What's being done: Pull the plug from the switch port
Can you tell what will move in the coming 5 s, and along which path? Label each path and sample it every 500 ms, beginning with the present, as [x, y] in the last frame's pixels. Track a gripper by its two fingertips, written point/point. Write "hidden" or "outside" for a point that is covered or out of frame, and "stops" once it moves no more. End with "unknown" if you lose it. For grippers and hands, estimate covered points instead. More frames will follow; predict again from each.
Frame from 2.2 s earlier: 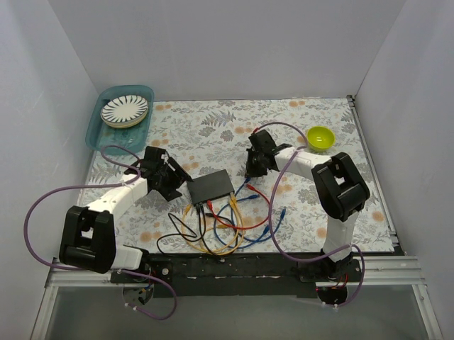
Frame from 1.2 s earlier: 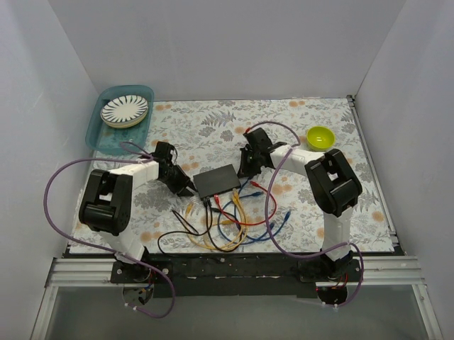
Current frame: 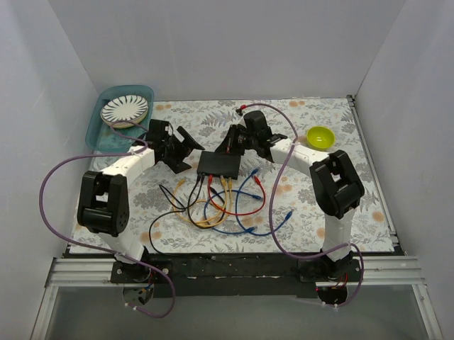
robot's left gripper: [190, 167]/[204, 149] [186, 185]/[194, 168] [189, 177]/[195, 165] [194, 180]/[198, 172] [197, 176]/[199, 171] [197, 177]/[200, 170] [197, 177]/[199, 173] [199, 175]/[201, 171] [199, 174]/[200, 172] [199, 174]/[201, 172] [199, 177]/[200, 175]
robot's right gripper: [216, 152]/[216, 152] [216, 171]/[216, 171] [220, 168]/[220, 168] [222, 166]/[222, 166] [222, 166]/[222, 166] [222, 166]/[222, 166] [222, 166]/[222, 166] [223, 166]/[223, 166] [224, 167]/[224, 167] [213, 174]/[213, 174] [213, 176]/[213, 176]

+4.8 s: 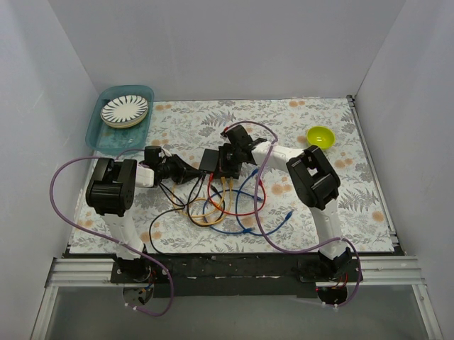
robot's left gripper: [199, 174]/[200, 172] [196, 183]/[197, 181] [172, 181]/[182, 165] [193, 170]/[199, 157] [195, 174]/[203, 160] [199, 164]/[207, 150] [207, 170]/[215, 158] [204, 181]/[212, 168] [190, 170]/[197, 157] [199, 170]/[204, 163] [203, 169]/[205, 166]
robot's right gripper: [214, 177]/[214, 177] [213, 175]/[213, 175] [220, 166]/[220, 166] [224, 158]/[224, 158] [228, 161]/[228, 161] [238, 165]/[238, 165] stops

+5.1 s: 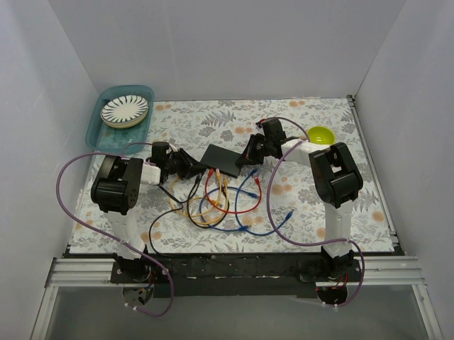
black ethernet cable: [208, 203] [208, 203] [209, 203] [211, 209] [212, 213] stops
robot's left gripper: [203, 170]/[205, 166] [205, 169]/[206, 167] [206, 169]/[207, 167] [205, 176]/[206, 174] [181, 171]/[186, 163] [199, 165]/[204, 156] [210, 169]/[215, 162] [214, 164]/[217, 160] stops
robot's right gripper: [237, 163]/[237, 163] [236, 162]/[236, 162] [218, 174]/[218, 174] [218, 172]/[218, 172] [227, 172]/[227, 172] [236, 155]/[236, 155] [233, 156]/[233, 156] stops

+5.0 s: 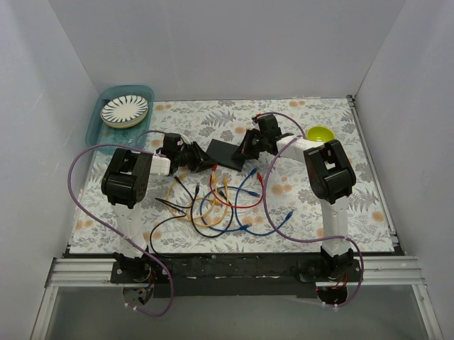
red ethernet cable: [236, 191] [237, 190] [237, 190] [237, 192] [235, 199] [227, 196] [229, 200] [230, 199] [265, 205] [281, 205] [281, 205]
thin black power cable: [173, 217] [173, 217] [173, 217] [173, 217] [173, 217] [173, 217] [174, 218] [177, 222] [191, 223] [197, 224] [197, 224]
black ethernet cable: [212, 213] [212, 213] [212, 213] [212, 213] [212, 213] [212, 213] [212, 213] [212, 213] [241, 222] [255, 227] [255, 227]
yellow ethernet cables: [202, 203] [202, 203] [202, 203] [202, 205] [203, 205] [203, 205] [205, 205] [215, 203] [248, 216] [262, 222] [262, 222]
blue ethernet cables: [243, 208] [243, 208] [243, 208] [243, 208] [243, 208] [241, 208] [241, 208] [241, 208] [271, 216] [285, 218] [285, 217]
robot's left gripper: [214, 166]/[216, 163] [214, 167]/[216, 165] [214, 167]/[215, 166] [214, 169]/[215, 168] [209, 183]/[211, 182] [186, 175]/[193, 169] [157, 190]/[174, 172] [188, 196]/[189, 195] [233, 205]/[240, 200] [189, 176]/[202, 165] [169, 190]/[182, 178]
robot's right gripper: [233, 157]/[233, 157] [233, 158]/[233, 158] [235, 160]/[235, 160] [220, 179]/[220, 179] [222, 170]/[222, 170] [238, 165]/[238, 165] [230, 180]/[230, 180] [241, 178]/[241, 178] [253, 183]/[253, 183] [224, 217]/[224, 217] [200, 200]/[200, 200]

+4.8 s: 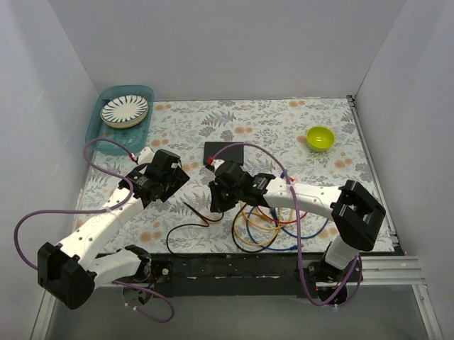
red ethernet cable: [281, 205] [281, 205] [294, 203] [316, 203] [331, 203] stops
thin black power cable: [197, 224] [197, 224] [216, 228] [244, 222] [262, 215] [262, 216] [278, 201] [299, 197] [304, 198] stops
black ethernet cable: [255, 227] [255, 227] [270, 226] [297, 225] [316, 225] stops
yellow ethernet cables: [262, 222] [262, 222] [277, 221] [303, 220] [320, 219] stops
blue ethernet cables: [285, 217] [285, 217] [297, 215] [320, 216] [336, 216] [336, 214] stops
robot's left gripper: [171, 190]/[184, 178] [155, 195]/[168, 180] [159, 196]/[172, 181] [169, 199]/[183, 185] [169, 196]/[182, 182] [168, 190]/[180, 176] [172, 194]/[183, 181] [172, 193]/[185, 178] [185, 174]/[194, 162] [195, 155]/[198, 151] [201, 154]/[202, 153]
robot's right gripper: [211, 210]/[211, 210] [174, 200]/[174, 200] [229, 225]/[229, 225] [282, 205]/[282, 205] [285, 164]/[285, 164] [210, 199]/[210, 199] [264, 207]/[264, 207] [295, 184]/[295, 184] [247, 160]/[247, 160] [250, 160]/[250, 160] [243, 155]/[243, 155]

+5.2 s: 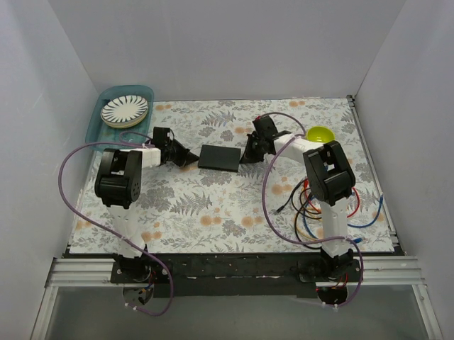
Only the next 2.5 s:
black network switch: [219, 158] [212, 197] stops
robot's left gripper: [199, 159]/[199, 158] [192, 188]/[192, 187] [191, 196]/[192, 195] [191, 199]/[192, 197] [175, 171]/[193, 154] [176, 170]/[196, 157]
robot's right gripper: [240, 163]/[240, 163] [231, 210]/[231, 210] [237, 204]/[237, 204] [238, 193]/[238, 193] [261, 169]/[273, 169] [267, 178]/[292, 173]

